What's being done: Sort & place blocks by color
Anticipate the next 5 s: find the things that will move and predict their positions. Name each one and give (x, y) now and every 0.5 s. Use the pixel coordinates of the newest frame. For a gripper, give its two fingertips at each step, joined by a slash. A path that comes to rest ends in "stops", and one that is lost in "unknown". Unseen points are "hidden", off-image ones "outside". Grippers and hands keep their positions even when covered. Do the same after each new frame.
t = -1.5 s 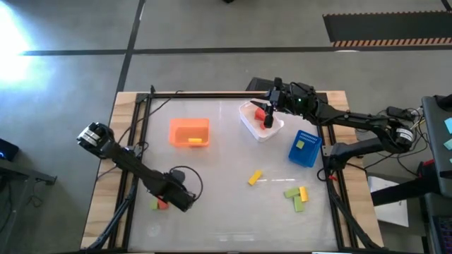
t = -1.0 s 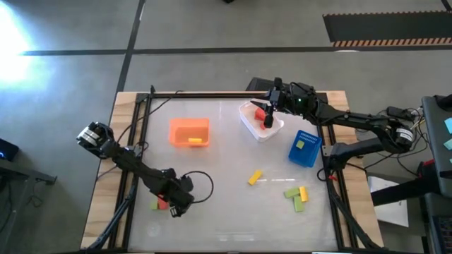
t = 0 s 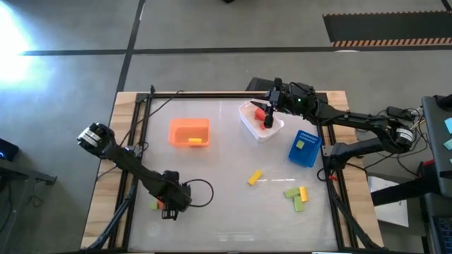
robot's left gripper: (175, 196)/(174, 206) (178, 192)/(177, 199) (186, 185)/(186, 189) (191, 151)/(191, 154) (188, 126)/(187, 129) (194, 122)/(193, 126) (194, 123)/(193, 128) (197, 127)/(198, 132) (201, 152)/(204, 157) (196, 181)/(200, 184) (184, 206)/(189, 208)

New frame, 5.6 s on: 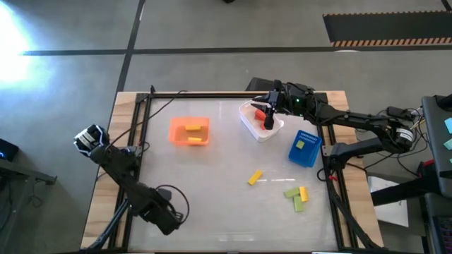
robot's left gripper: (158, 221)/(163, 224) (151, 212)/(157, 214) (151, 208)/(158, 210) (147, 208)/(156, 211) (148, 208)/(157, 211) (151, 209)/(155, 211) (153, 210)/(154, 211) (148, 206)/(157, 208) (151, 208)/(160, 211) (154, 209)/(159, 211) (161, 200)/(166, 202)

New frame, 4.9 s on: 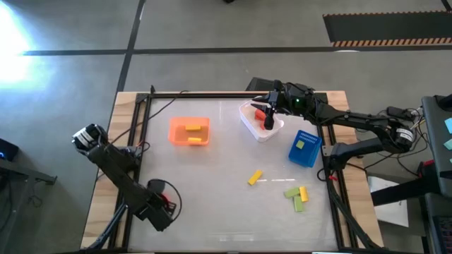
small green block: hidden (202, 174) (223, 150) (234, 142) (232, 139) (231, 137) (232, 138) (232, 138) (234, 137) (237, 136) hidden
robot's left gripper: (152, 205)/(158, 207) (201, 171)/(204, 176) (224, 150)/(226, 156) (236, 140)/(237, 146) (234, 136)/(235, 141) (234, 137)/(235, 141) (235, 138)/(236, 142) (235, 137)/(236, 141) (234, 134)/(236, 140) (233, 131)/(236, 142) (224, 117)/(227, 131)
robot's right gripper: (251, 104)/(252, 101) (250, 112)/(250, 109) (250, 123)/(249, 119) (248, 137)/(248, 133) (248, 134)/(248, 129) (243, 146)/(242, 135) (233, 145)/(231, 134) (231, 144)/(230, 136) (231, 141)/(230, 135) (235, 138)/(235, 132) (252, 124)/(254, 118)

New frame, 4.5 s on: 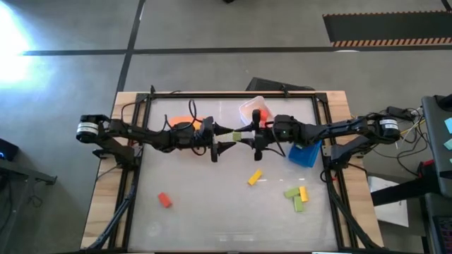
small green block: (237, 136) hidden hidden hidden hidden hidden hidden (302, 153) hidden hidden hidden
robot's left gripper: (233, 131)/(236, 142) (224, 117)/(227, 131) (216, 108)/(221, 123) (216, 108)/(220, 123) (216, 108)/(220, 123) (216, 108)/(220, 123) (218, 117)/(222, 131) (220, 127)/(222, 142) (222, 138)/(223, 152) (220, 148)/(220, 162) (220, 147)/(220, 161)
robot's right gripper: (235, 138)/(235, 132) (252, 124)/(254, 118) (281, 126)/(283, 122) (302, 152)/(305, 148) (305, 157)/(308, 154) (301, 157)/(306, 151) (298, 153)/(303, 147) (282, 144)/(287, 138) (266, 152)/(267, 143) (261, 173)/(258, 165) (258, 179)/(254, 172)

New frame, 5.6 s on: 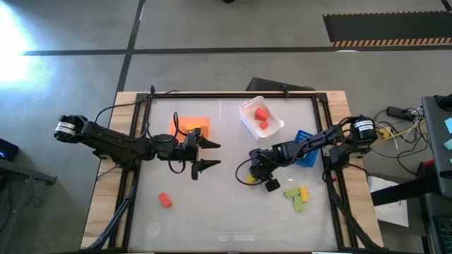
yellow block: (254, 176) (243, 174) (232, 164) (232, 156) (233, 150) (234, 149) (233, 149) (232, 145) (222, 136) (208, 130) (195, 127)
robot's left gripper: (220, 147)/(220, 161) (220, 142)/(221, 157) (220, 141)/(221, 156) (221, 140)/(222, 156) (230, 139)/(232, 155) (235, 140)/(238, 156) (236, 145)/(237, 151) (236, 143)/(237, 148) (228, 135)/(229, 139) (208, 131)/(209, 135) (196, 131)/(195, 135)
robot's right gripper: (255, 179)/(253, 176) (245, 176)/(243, 172) (229, 167)/(228, 163) (234, 152)/(234, 148) (233, 151)/(233, 147) (233, 152)/(233, 147) (233, 152)/(233, 147) (233, 153)/(232, 140) (237, 146)/(238, 134) (246, 143)/(248, 131) (246, 142)/(248, 131)

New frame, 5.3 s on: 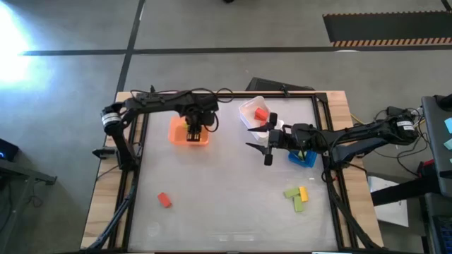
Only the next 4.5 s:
robot's left gripper: (197, 126)/(197, 129) (198, 128)/(197, 132) (197, 127)/(197, 134) (199, 122)/(199, 131) (214, 124)/(216, 133) (210, 122)/(213, 131) (208, 118)/(211, 128) (207, 113)/(210, 124) stops
robot's right gripper: (246, 142)/(248, 131) (246, 143)/(248, 131) (246, 143)/(248, 131) (246, 143)/(248, 131) (247, 144)/(249, 133) (264, 165)/(268, 158) (289, 186)/(294, 179) (292, 191)/(292, 181) (290, 188)/(289, 178) (289, 195)/(287, 184)

